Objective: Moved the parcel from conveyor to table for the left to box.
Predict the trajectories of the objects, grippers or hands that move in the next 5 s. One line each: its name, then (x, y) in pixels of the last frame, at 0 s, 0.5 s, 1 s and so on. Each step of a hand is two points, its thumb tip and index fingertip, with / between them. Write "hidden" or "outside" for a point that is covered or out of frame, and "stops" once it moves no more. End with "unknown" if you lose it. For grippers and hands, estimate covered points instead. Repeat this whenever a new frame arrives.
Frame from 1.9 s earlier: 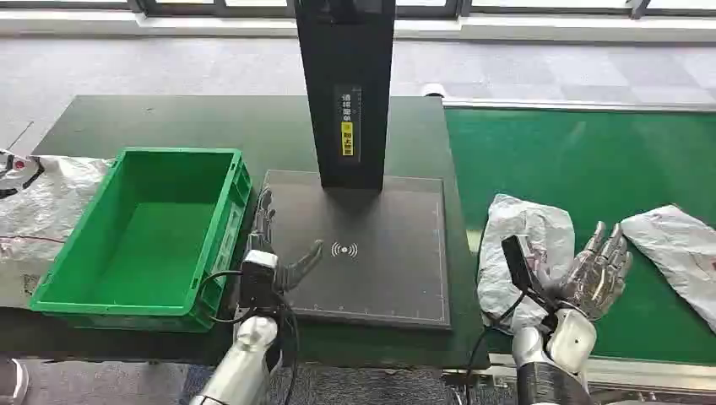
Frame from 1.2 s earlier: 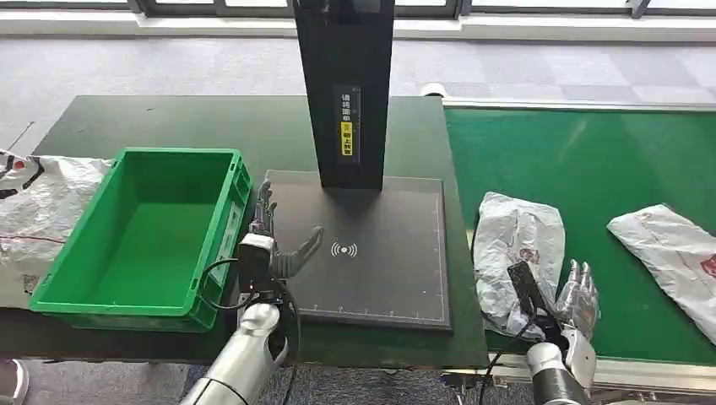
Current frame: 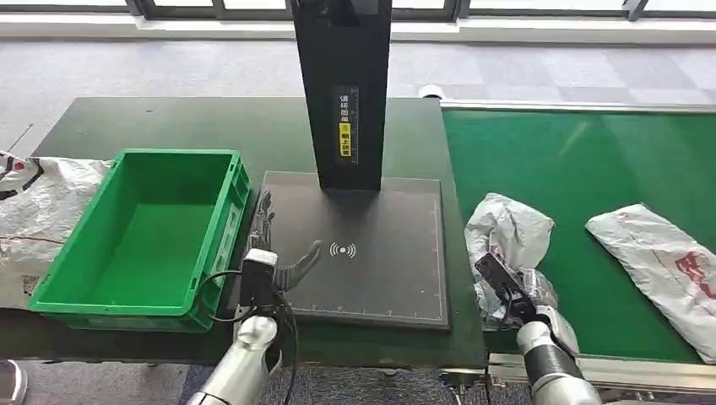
crumpled white plastic parcel: (507, 260) (505, 253) (545, 202) (485, 199) (426, 195) (379, 205) (352, 236) (324, 267) (309, 285) (304, 290) (304, 290)
long white parcel with red print: (666, 279) (658, 277) (653, 279) (647, 279) (641, 279) (635, 280) (629, 279) (623, 279) (616, 279) (609, 279) (601, 278)
right robot hand: (503, 269)/(521, 269) (501, 254)/(517, 255) (531, 239)/(553, 235) (477, 238)/(496, 227) (423, 236)/(440, 219) (383, 242)/(398, 220) (366, 258)/(378, 237) (348, 275)/(358, 254) (338, 290)/(350, 241) (365, 262)/(422, 196) (445, 225)/(557, 172)

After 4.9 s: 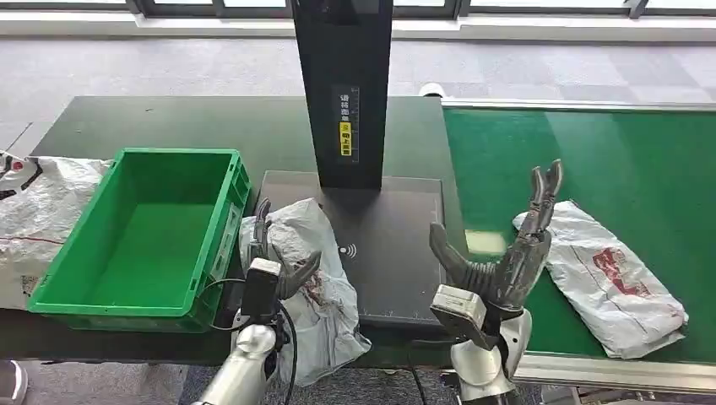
crumpled white plastic parcel: (304, 290) (304, 290) (307, 290) (312, 294) (312, 300) (305, 295) (249, 184) (161, 143) (93, 169) (86, 199) (96, 212)
long white parcel with red print: (603, 279) (594, 278) (585, 277) (577, 277) (567, 277) (559, 276) (551, 276) (541, 276) (533, 275) (527, 275) (523, 274)
left robot hand: (318, 253)/(267, 199) (318, 263)/(279, 208) (324, 272)/(295, 218) (333, 273)/(314, 234) (333, 269)/(320, 247) (315, 256)/(303, 237) (272, 154)/(257, 136) (180, 113)/(162, 96) (84, 134)/(59, 120) (54, 163)/(15, 156) (58, 173)/(4, 178)
right robot hand: (435, 226)/(537, 169) (486, 220)/(635, 182) (518, 217)/(694, 190) (517, 217)/(688, 189) (510, 216)/(673, 187) (512, 217)/(675, 187) (482, 227)/(607, 192) (466, 234)/(570, 198) (462, 238)/(560, 202) (459, 242)/(554, 204) (455, 246)/(547, 206)

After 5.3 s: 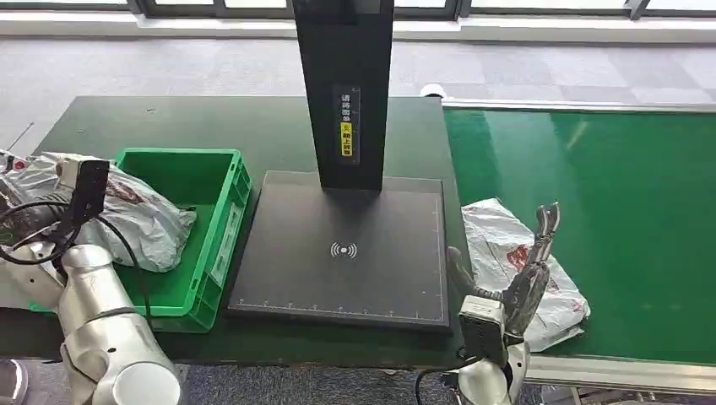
long white parcel with red print: (521, 274) (520, 274) (519, 274) (520, 274) (519, 273) (516, 272) (513, 269) (510, 267) (582, 212) (565, 188) (448, 201)
wide white parcel with red print: hidden (714, 232) (712, 236) (710, 239) (710, 244) (710, 252) (710, 263) (710, 273) (710, 280) (709, 287) (705, 290)
left robot hand: (65, 168)/(2, 182) (67, 168)/(1, 179) (75, 170)/(2, 185) (230, 224)/(163, 174) (268, 249)/(216, 186) (272, 253)/(222, 188) (275, 258)/(228, 190) (278, 263)/(233, 192) (282, 265)/(237, 193) stops
right robot hand: (452, 247)/(543, 206) (451, 249)/(538, 208) (455, 255)/(533, 211) (509, 271)/(569, 235) (524, 287)/(572, 263) (523, 288)/(560, 269) (523, 283)/(554, 269) (523, 277)/(547, 269) (597, 263)/(629, 255) (582, 247)/(626, 239) (470, 238)/(498, 222)

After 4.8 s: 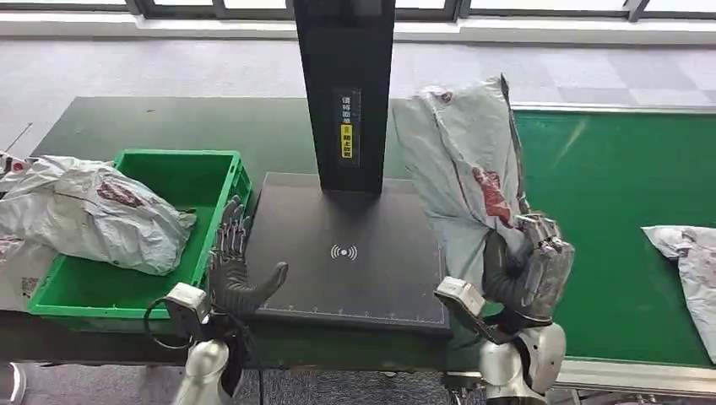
long white parcel with red print: (469, 192) (418, 213) (384, 229) (380, 233) (365, 247) (328, 278) (291, 310) (299, 305) (317, 289) stops
wide white parcel with red print: (707, 290) (703, 291) (698, 292) (692, 293) (685, 293) (679, 293) (673, 293) (666, 293) (660, 293) (653, 293) (646, 293)
left robot hand: (284, 264)/(237, 197) (286, 262)/(241, 195) (288, 261)/(243, 194) (288, 262)/(243, 195) (289, 262)/(245, 195) (293, 262)/(250, 195) (297, 263)/(255, 195) (298, 267)/(255, 199) (300, 272)/(254, 204) (300, 273)/(254, 205) (311, 282)/(286, 219)
right robot hand: (492, 234)/(524, 218) (438, 244)/(461, 227) (403, 253)/(420, 234) (401, 256)/(416, 237) (389, 267)/(403, 239) (360, 292)/(372, 243) (331, 318)/(341, 248) (360, 294)/(397, 227) (404, 257)/(474, 200) (413, 249)/(491, 194) (431, 243)/(527, 190)

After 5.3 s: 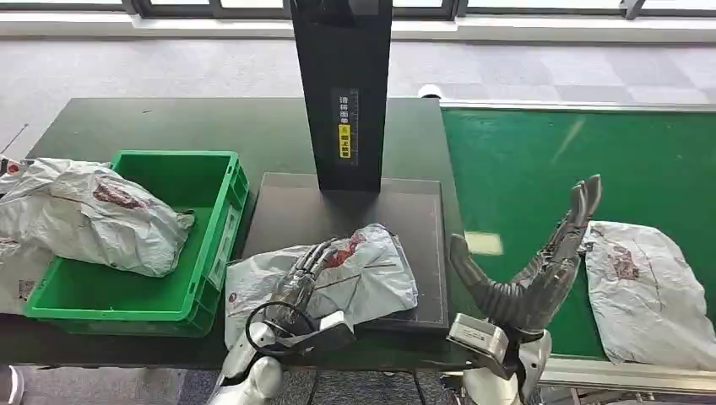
long white parcel with red print: (319, 284) (322, 284) (323, 284) (315, 269) (300, 246) (241, 195) (207, 170) (132, 154) (107, 176) (139, 211) (153, 222)
wide white parcel with red print: (641, 292) (634, 293) (628, 293) (620, 293) (612, 293) (605, 292) (597, 292) (588, 292) (579, 291) (569, 290) (560, 289)
left robot hand: (329, 295)/(335, 241) (325, 296)/(333, 245) (334, 298)/(338, 260) (328, 284)/(321, 259) (309, 261)/(290, 241) (244, 225)/(217, 201) (215, 212)/(190, 183) (151, 158)/(122, 136) (128, 162)/(102, 147) (147, 178)/(108, 130) (151, 179)/(95, 117)
right robot hand: (456, 236)/(578, 186) (469, 236)/(602, 185) (470, 235)/(606, 185) (471, 235)/(607, 185) (472, 235)/(607, 186) (474, 235)/(610, 187) (474, 235)/(610, 187) (471, 234)/(606, 185) (468, 235)/(601, 185) (465, 235)/(594, 186) (462, 235)/(588, 186)

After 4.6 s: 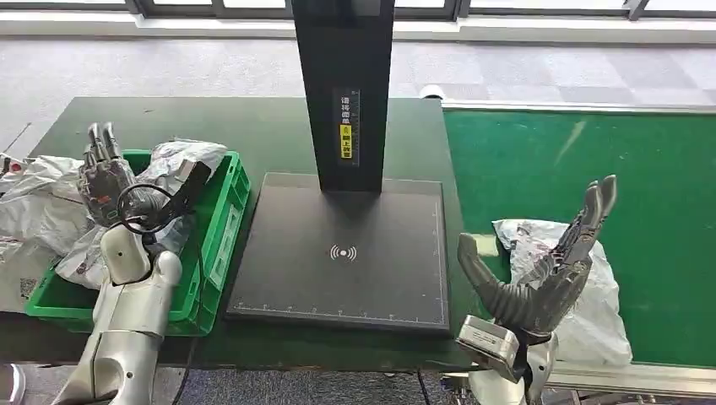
long white parcel with red print: (148, 218) (155, 223) (162, 227) (160, 229) stops
wide white parcel with red print: (567, 290) (558, 289) (549, 289) (539, 288) (528, 288) (522, 287) (518, 287) (515, 286) (512, 285) (507, 285) (504, 285)
left robot hand: (152, 181)/(110, 124) (150, 178)/(91, 115) (149, 175)/(73, 105) (188, 194)/(116, 131) (228, 213)/(158, 156) (248, 225)/(179, 170) (254, 234)/(185, 177) (258, 239)/(189, 182) (258, 239)/(190, 183) (261, 241)/(195, 185) (264, 241)/(199, 185)
right robot hand: (464, 235)/(593, 186) (462, 236)/(587, 186) (460, 236)/(582, 187) (516, 252)/(624, 209) (572, 268)/(666, 232) (571, 279)/(649, 246) (531, 288)/(593, 256) (510, 292)/(559, 264) (503, 292)/(547, 268) (498, 286)/(534, 271) (499, 284)/(531, 274)

